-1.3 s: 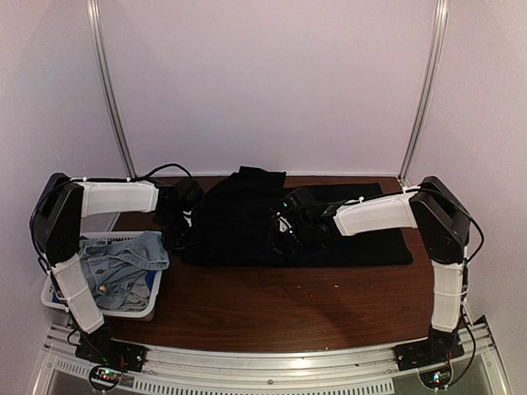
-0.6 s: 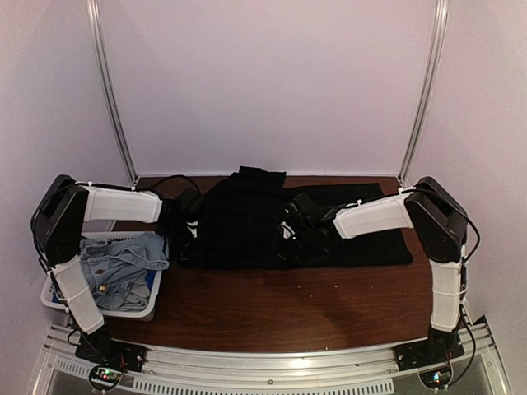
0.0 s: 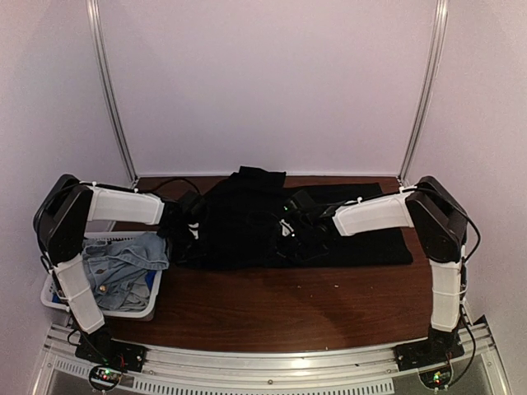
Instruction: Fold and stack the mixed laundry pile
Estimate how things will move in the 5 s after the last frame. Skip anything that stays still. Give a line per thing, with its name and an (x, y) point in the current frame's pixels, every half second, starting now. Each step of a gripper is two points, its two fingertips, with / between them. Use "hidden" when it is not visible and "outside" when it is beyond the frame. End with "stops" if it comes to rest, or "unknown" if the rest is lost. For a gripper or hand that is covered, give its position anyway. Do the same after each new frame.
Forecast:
black t-shirt: (292, 225) (293, 225) (293, 225) (293, 225) (293, 225) (293, 225) (296, 237) (298, 249) (298, 253) stops
robot's left gripper: (203, 268)/(203, 268) (208, 234)/(208, 234) (211, 218)/(211, 218) (214, 208)/(216, 207) (200, 206)/(220, 200) (212, 240)/(237, 239) (205, 255)/(230, 257) (194, 283)/(222, 291) (205, 248)/(233, 251) (200, 195)/(224, 193) (219, 245)/(235, 251)
robot's right gripper: (264, 263)/(264, 263) (269, 239)/(269, 239) (270, 216)/(270, 216) (270, 209)/(273, 211) (315, 184)/(332, 197) (334, 240)/(354, 249) (343, 255)/(361, 264) (358, 287)/(379, 298) (351, 260)/(374, 270) (375, 214)/(393, 226) (366, 239)/(383, 248)

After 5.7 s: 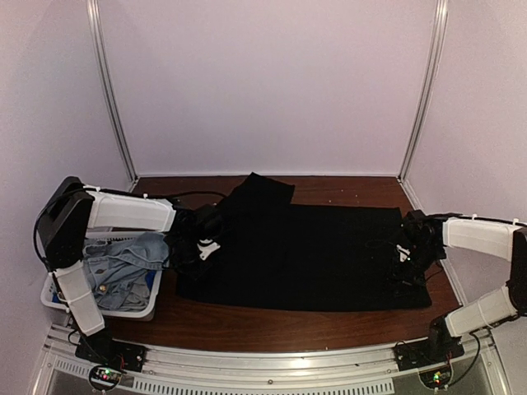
robot's left gripper: (193, 282)/(200, 286) (197, 300)/(203, 305) (187, 307)/(193, 313) (216, 226)/(236, 232) (211, 196)/(228, 195) (211, 202)/(228, 201) (210, 203)/(226, 201) (209, 208)/(226, 207) (215, 206)/(228, 205) (217, 206)/(226, 206) (222, 206)/(222, 206)
robot's right gripper: (382, 291)/(395, 296) (384, 307)/(395, 311) (386, 291)/(397, 296) (378, 209)/(398, 219) (385, 198)/(399, 204) (387, 209)/(397, 211) (389, 208)/(395, 209) (387, 208)/(388, 208) stops

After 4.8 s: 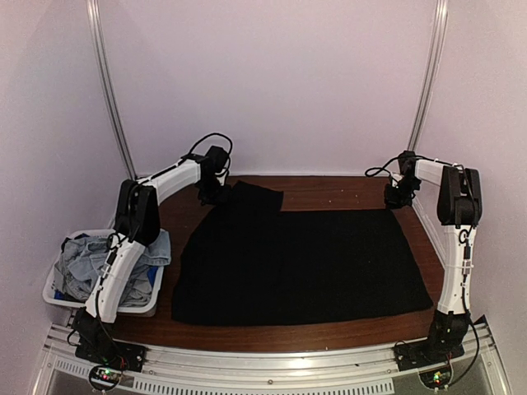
black t-shirt: (294, 263) (294, 262) (295, 262) (297, 264) (297, 270) (298, 275) (299, 277) stops
robot's left gripper: (220, 206)/(224, 207) (221, 202)/(221, 202) (220, 192)/(220, 192) (215, 196)/(215, 196) (213, 210)/(213, 210) (211, 245)/(211, 245) (210, 237)/(210, 237) (209, 259)/(209, 259) (211, 239)/(211, 239) (202, 262)/(211, 265) (201, 227)/(217, 227)
robot's right gripper: (387, 209)/(387, 209) (387, 209)/(388, 209) (392, 201)/(392, 201) (398, 204)/(399, 204) (409, 218)/(409, 218) (413, 236)/(414, 237) (418, 238)/(418, 238) (415, 252)/(415, 252) (422, 236)/(423, 236) (414, 256)/(424, 262) (413, 227)/(428, 236)

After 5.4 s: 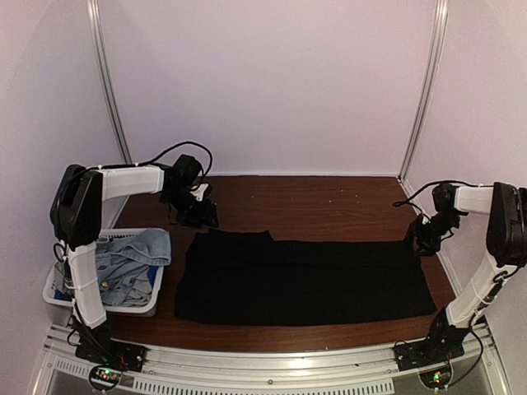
robot's left gripper: (202, 227)/(218, 226) (209, 230)/(221, 230) (212, 232)/(219, 231) (213, 232)/(220, 231) (216, 231)/(216, 231) (217, 231)/(217, 231) (210, 218)/(210, 218) (204, 245)/(204, 245) (203, 272)/(203, 272) (204, 295)/(204, 295) (200, 302)/(207, 305)
robot's right gripper: (401, 246)/(414, 254) (395, 233)/(407, 242) (309, 201)/(320, 208) (266, 218)/(277, 223) (264, 232)/(273, 235) (266, 236)/(266, 236) (271, 229)/(271, 229) (268, 265)/(269, 265) (272, 271)/(273, 271) (276, 294)/(276, 294) (277, 300)/(284, 299)

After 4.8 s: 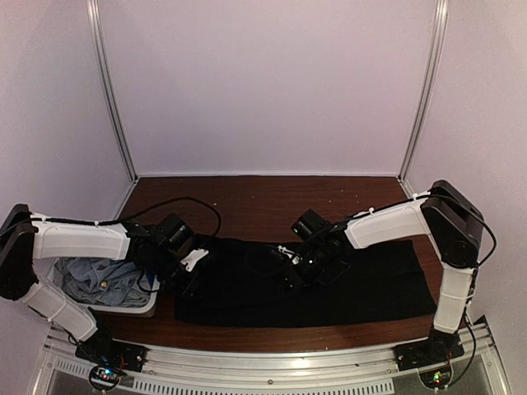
black t-shirt: (301, 282) (301, 282) (301, 282) (301, 282) (302, 282) (304, 280) (306, 267) (306, 267) (299, 264) (290, 270) (288, 272)
robot's left gripper: (204, 300)/(206, 300) (206, 284)/(214, 287) (224, 284)/(231, 287) (238, 315)/(243, 322) (223, 277)/(232, 282) (221, 270)/(231, 273) (225, 214)/(235, 215) (236, 242)/(246, 245) (230, 239)/(237, 241) (240, 215)/(247, 216) (245, 227)/(253, 229)
robot's right gripper: (277, 299)/(279, 299) (275, 286)/(281, 285) (306, 248)/(313, 250) (336, 242)/(344, 246) (342, 255)/(351, 257) (359, 265)/(369, 268) (349, 261)/(360, 266) (359, 259)/(368, 262) (350, 290)/(358, 291) (305, 299)/(312, 299) (318, 301)/(325, 301)

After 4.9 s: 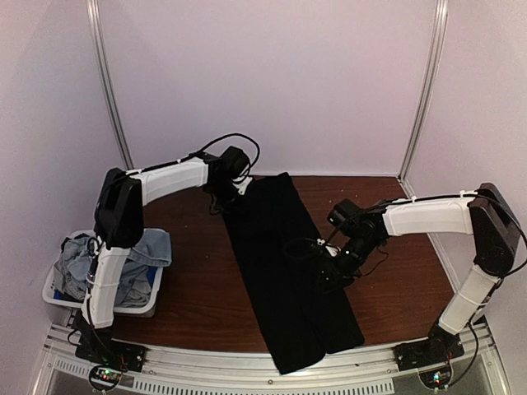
black t-shirt: (288, 272) (277, 271) (262, 268) (261, 268) (261, 268) (261, 268) (262, 268) (265, 268) (266, 244) (266, 232) (266, 228)
robot's left gripper: (243, 220)/(250, 221) (245, 223)/(252, 224) (227, 201)/(236, 201) (198, 268)/(208, 270) (195, 332)/(206, 336) (196, 341)/(209, 344) (209, 343)/(209, 343) (209, 335)/(209, 335) (221, 284)/(222, 284) (227, 238)/(227, 238) (228, 229)/(228, 229)
robot's right gripper: (316, 293)/(322, 293) (290, 317)/(297, 316) (292, 300)/(302, 301) (297, 316)/(312, 320) (299, 335)/(315, 339) (295, 341)/(307, 344) (303, 347)/(304, 347) (311, 341)/(312, 341) (308, 277)/(309, 278) (307, 234)/(307, 235) (307, 227)/(307, 227)

